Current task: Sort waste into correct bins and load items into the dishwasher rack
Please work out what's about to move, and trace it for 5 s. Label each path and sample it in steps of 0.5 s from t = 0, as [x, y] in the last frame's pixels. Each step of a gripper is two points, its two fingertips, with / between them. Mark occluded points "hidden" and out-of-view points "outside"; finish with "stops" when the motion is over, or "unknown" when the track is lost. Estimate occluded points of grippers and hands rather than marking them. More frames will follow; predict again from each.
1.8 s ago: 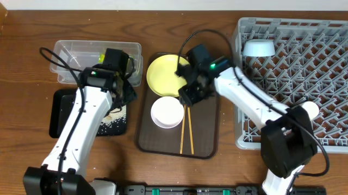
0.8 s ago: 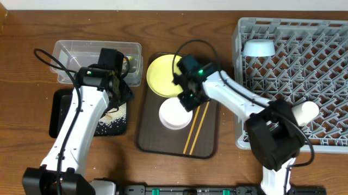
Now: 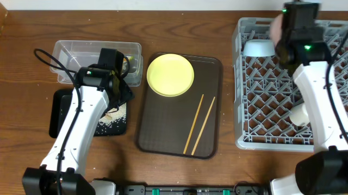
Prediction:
pale pink bowl: [282, 31] [289, 37] [297, 42] hidden hidden hidden [285, 60] stops
wooden chopstick: [203, 126] [203, 126] [203, 126] [203, 126] [203, 126] [203, 126] [203, 126] [203, 126] [203, 126] [203, 126] [211, 112]
robot's left gripper: [104, 108]/[124, 97] [104, 108]/[124, 97] [104, 108]/[124, 97] [104, 108]/[124, 97] [104, 109]/[124, 96] [95, 110]/[116, 95] [90, 107]/[111, 93] stops
robot's right gripper: [316, 32]/[316, 32] [333, 43]/[333, 43] [312, 45]/[312, 45] [296, 68]/[297, 68] [274, 62]/[296, 66] [222, 84]/[241, 82] [194, 124]/[209, 120] [199, 134]/[210, 133] [197, 130]/[209, 129] [201, 127]/[206, 127] [210, 125]/[210, 125]

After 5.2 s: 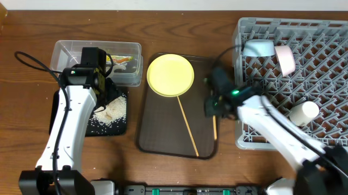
wooden chopstick: [214, 107] [241, 92] [249, 98] [248, 101] stops
wooden chopstick: [188, 126] [188, 126] [188, 126] [188, 126] [188, 126] [192, 127] [214, 106] [242, 88] [252, 95] [249, 100] [249, 100]
robot's right gripper: [214, 107]/[214, 107] [251, 91]/[251, 91] [244, 94]/[253, 93] [210, 87]/[222, 83] [183, 121]/[193, 115] [190, 124]/[191, 124] [207, 107]/[207, 107] [249, 83]/[249, 83] [249, 90]/[257, 90] [237, 63]/[249, 63] [197, 64]/[211, 61]

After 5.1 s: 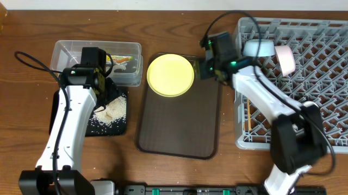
yellow plate: [170, 75] [176, 75] [193, 69] [246, 51] [264, 74] [259, 76] [256, 76] stops
robot's left gripper: [89, 109]/[111, 95] [89, 109]/[111, 95] [89, 109]/[111, 95] [89, 109]/[111, 95] [89, 109]/[111, 95] [89, 109]/[111, 95] [88, 107]/[113, 94] [98, 113]/[126, 104] [94, 118]/[123, 110] [92, 119]/[121, 112] [92, 119]/[121, 112]
robot's right gripper: [194, 68]/[207, 65] [190, 79]/[192, 79] [213, 53]/[213, 53] [287, 43]/[287, 43] [292, 62]/[292, 62] [260, 61]/[269, 59] [263, 56]/[283, 59] [264, 72]/[293, 78] [263, 93]/[292, 98] [258, 116]/[286, 121] [258, 118]/[286, 123]

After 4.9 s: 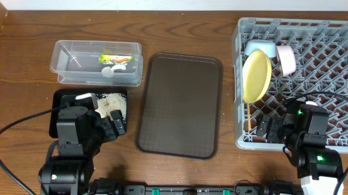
robot's right gripper: [258, 118]/[286, 123] [261, 117]/[291, 122] [271, 114]/[303, 119] [262, 110]/[293, 112] stops

